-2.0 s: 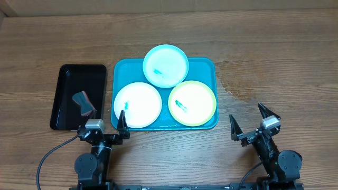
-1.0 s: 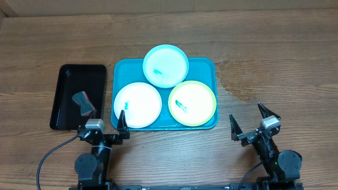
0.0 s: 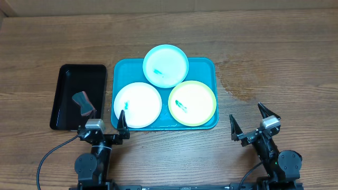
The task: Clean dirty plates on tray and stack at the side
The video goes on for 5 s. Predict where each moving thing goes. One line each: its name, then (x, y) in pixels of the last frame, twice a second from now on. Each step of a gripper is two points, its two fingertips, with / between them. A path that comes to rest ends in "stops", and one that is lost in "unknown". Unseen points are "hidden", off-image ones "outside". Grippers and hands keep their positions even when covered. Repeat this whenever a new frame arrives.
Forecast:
robot's left gripper: (95, 112)/(122, 112) (95, 112)/(122, 112) (95, 112)/(122, 112) (95, 112)/(122, 112) (95, 112)/(122, 112) (95, 112)/(122, 112) (95, 112)/(122, 112) (95, 112)/(122, 112) (95, 112)/(122, 112) (95, 112)/(122, 112) (112, 112)/(132, 114)

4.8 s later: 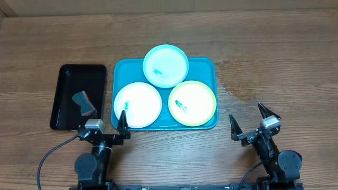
green and pink sponge: (84, 103) (84, 103) (84, 103) (84, 103) (84, 103) (84, 103) (84, 103) (84, 104) (84, 104) (82, 103) (77, 95)
robot's left gripper: (97, 112)/(123, 112) (111, 106)/(130, 121) (80, 97)/(111, 93) (67, 85)/(98, 75) (51, 100)/(75, 83) (68, 101)/(88, 89) (77, 104)/(91, 95) (74, 109)/(94, 98) (84, 109)/(87, 108) (78, 109)/(91, 101) (75, 93)/(75, 92)

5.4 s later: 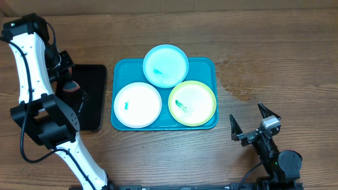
green and pink sponge: (70, 81) (79, 96) (68, 81) (72, 91) (71, 80) (126, 97) (140, 102) (143, 103) stops
robot's left gripper: (70, 80)/(70, 80) (79, 94)/(79, 94) (67, 79)/(67, 79) (72, 89)/(72, 89) (72, 76)/(72, 76) (133, 98)/(133, 98) (140, 102)/(142, 101) (133, 100)/(144, 97) (122, 88)/(147, 81) (121, 88)/(146, 81) (124, 88)/(142, 83)
robot's right gripper: (231, 114)/(258, 104) (231, 114)/(258, 104) (231, 114)/(258, 104) (231, 114)/(258, 104) (231, 114)/(258, 104) (231, 114)/(258, 104) (231, 114)/(258, 104) (232, 113)/(259, 102) (226, 120)/(250, 102) (236, 117)/(262, 98) (207, 85)/(222, 73)

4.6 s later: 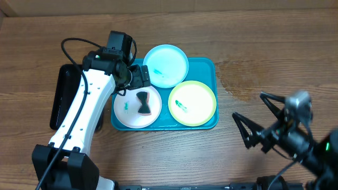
robot's left gripper: (122, 88)/(146, 81) (125, 88)/(142, 84) (115, 90)/(129, 86) (114, 91)/(128, 86) (116, 91)/(130, 87) (119, 92)/(130, 89) (133, 98)/(142, 96) (135, 101)/(143, 99) (140, 102)/(147, 100) (139, 103)/(146, 101) (135, 105)/(136, 105)
robot's right gripper: (233, 112)/(259, 93) (193, 85)/(210, 75) (161, 87)/(173, 83) (154, 94)/(164, 92) (157, 97)/(166, 95) (156, 98)/(165, 96) (160, 99)/(162, 99) stops

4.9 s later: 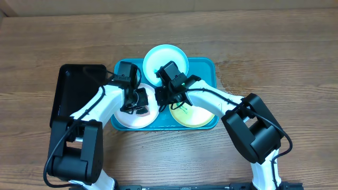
green and pink sponge: (141, 105) (127, 103) (125, 102) (130, 102) (130, 99) (132, 105) (123, 101) (92, 91) (76, 94) stops
white plate: (136, 106) (136, 106) (136, 106) (136, 106) (135, 106) (135, 106) (136, 106) (139, 101) (140, 90) (144, 82) (147, 74)
robot's left gripper: (139, 104)/(140, 104) (114, 104)/(115, 104) (134, 94)/(134, 94) (125, 101)/(125, 101) (116, 99)/(116, 99) (134, 107)/(134, 107) (114, 108)/(114, 108) (87, 83)/(87, 83) (71, 90)/(71, 90) stops
robot's right gripper: (159, 98)/(160, 98) (159, 98)/(160, 98) (159, 98)/(160, 98) (159, 98)/(160, 98) (158, 98)/(159, 98) (158, 98)/(159, 98) (159, 98)/(159, 98) (161, 93)/(161, 93) (162, 73)/(162, 73) (156, 64)/(156, 64) (157, 61)/(157, 61)

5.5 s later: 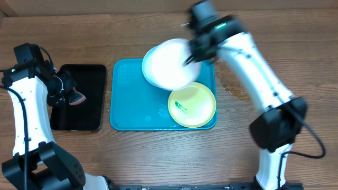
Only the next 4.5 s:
green and pink sponge: (76, 95) (76, 95) (76, 95) (76, 94) (77, 93) (77, 93) (77, 93) (77, 93) (80, 94) (84, 103)
white plate: (174, 64) (235, 61) (242, 67) (242, 72) stops
light blue plate: (165, 66) (165, 66) (165, 66) (165, 66) (165, 66) (165, 66) (156, 76) (145, 85) (139, 90) (136, 92)
robot's left gripper: (72, 91)/(72, 90) (72, 90)/(72, 90) (72, 90)/(72, 89) (72, 89)/(72, 89) (73, 88)/(73, 88) (73, 88)/(73, 88) (73, 88)/(73, 88) (74, 88)/(74, 88) (76, 88)/(76, 88) (81, 98)/(81, 97)
robot's right gripper: (206, 54)/(206, 54) (263, 65)/(263, 65) (264, 72)/(270, 74) (215, 33)/(226, 33) (172, 52)/(183, 45) (178, 53)/(181, 51) (176, 65)/(176, 65) (159, 83)/(165, 82) (160, 82)/(163, 82) (156, 89)/(158, 89)

